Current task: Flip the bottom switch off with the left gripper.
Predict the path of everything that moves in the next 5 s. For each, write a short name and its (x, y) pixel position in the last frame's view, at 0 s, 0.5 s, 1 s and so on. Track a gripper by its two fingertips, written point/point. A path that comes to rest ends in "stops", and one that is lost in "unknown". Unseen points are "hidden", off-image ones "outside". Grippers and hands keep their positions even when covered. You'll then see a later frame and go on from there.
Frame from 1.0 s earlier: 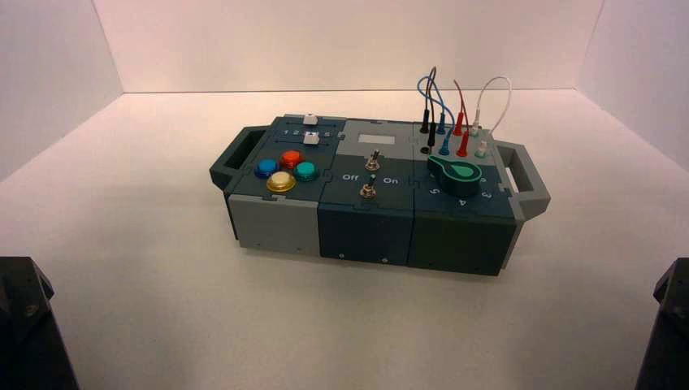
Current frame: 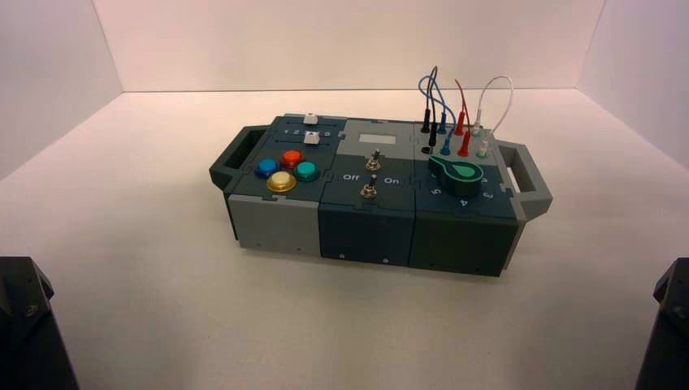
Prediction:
left gripper: outside outside (261, 48)/(268, 44) (281, 86)/(289, 82) (302, 117)/(309, 114) (320, 126)/(327, 123) (346, 140)/(353, 137) (369, 158)/(376, 155) (384, 171)/(392, 169) (383, 176)/(391, 174) (380, 180)/(387, 177)
right gripper: outside outside (584, 109)/(592, 112) (559, 135)/(567, 138) (538, 159)/(545, 162) (530, 176)/(538, 178) (518, 188)/(526, 190) (512, 188)/(519, 190) stops

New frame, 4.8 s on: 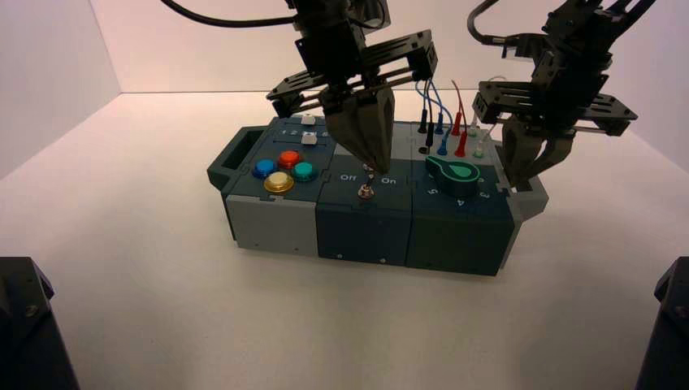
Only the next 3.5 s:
left gripper: (381, 175)/(389, 172) (377, 191)/(384, 188) (377, 192)/(385, 189) (368, 185)/(376, 183) (358, 175)/(366, 173) (346, 158)/(353, 157) (334, 141)/(341, 140) (327, 133)/(335, 131)
right gripper: (509, 186)/(517, 189) (509, 186)/(517, 189) (508, 186)/(516, 188) (506, 185)/(514, 187) (507, 179)/(515, 182) (515, 162)/(523, 164) (523, 145)/(531, 147) (527, 136)/(535, 138)

